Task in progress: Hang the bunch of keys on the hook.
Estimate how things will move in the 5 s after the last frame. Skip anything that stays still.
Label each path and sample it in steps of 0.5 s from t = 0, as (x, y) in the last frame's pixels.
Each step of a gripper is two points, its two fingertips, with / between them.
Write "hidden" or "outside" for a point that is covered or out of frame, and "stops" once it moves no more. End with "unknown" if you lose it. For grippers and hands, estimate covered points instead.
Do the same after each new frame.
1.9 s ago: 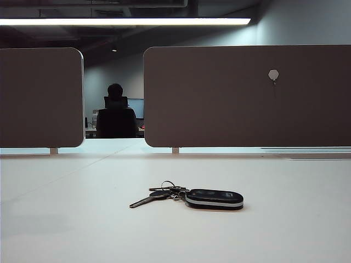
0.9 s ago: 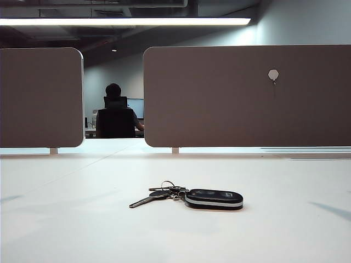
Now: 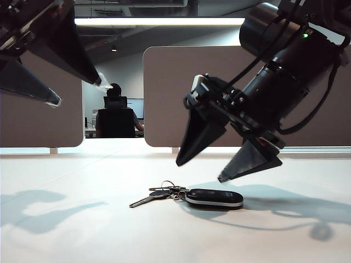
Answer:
bunch of keys with black fob: (193, 197) (193, 197) (190, 197) (170, 172) (193, 102) (239, 51) (271, 68) (284, 81) (293, 90) (262, 91) (276, 105)
robot's left gripper: (60, 102)/(100, 83) (59, 103)/(98, 87) (50, 116)/(90, 101) (46, 117)/(86, 105) (55, 104)/(95, 90) (79, 46)/(117, 25) (104, 38)/(141, 23) (99, 54)/(137, 46) (93, 55)/(132, 50) (90, 61)/(129, 56) (86, 62)/(125, 61)
robot's right gripper: (176, 165)/(219, 182) (168, 186)/(214, 193) (185, 199)/(195, 199) (176, 170)/(179, 170) (182, 57)/(185, 57) (249, 24)/(251, 24) (277, 53)/(279, 52) (287, 70)/(289, 70) (291, 76)/(293, 75) (283, 79)/(284, 78) (284, 89)/(285, 88)

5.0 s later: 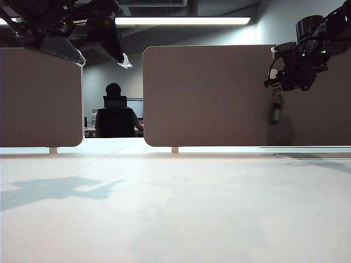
robot's left gripper: (87, 62)/(125, 61) (85, 63)/(124, 62) (83, 64)/(122, 65) (79, 70)/(118, 72) (75, 76)/(114, 79) (74, 78)/(113, 81) (77, 42)/(94, 42) outside outside outside outside
robot's right gripper: (284, 89)/(285, 88) (283, 85)/(285, 84) (282, 81)/(284, 80) (276, 91)/(278, 91) (282, 95)/(284, 94) (280, 75)/(297, 69) (287, 65)/(288, 64) (280, 27)/(281, 27) (310, 7)/(311, 7) outside outside

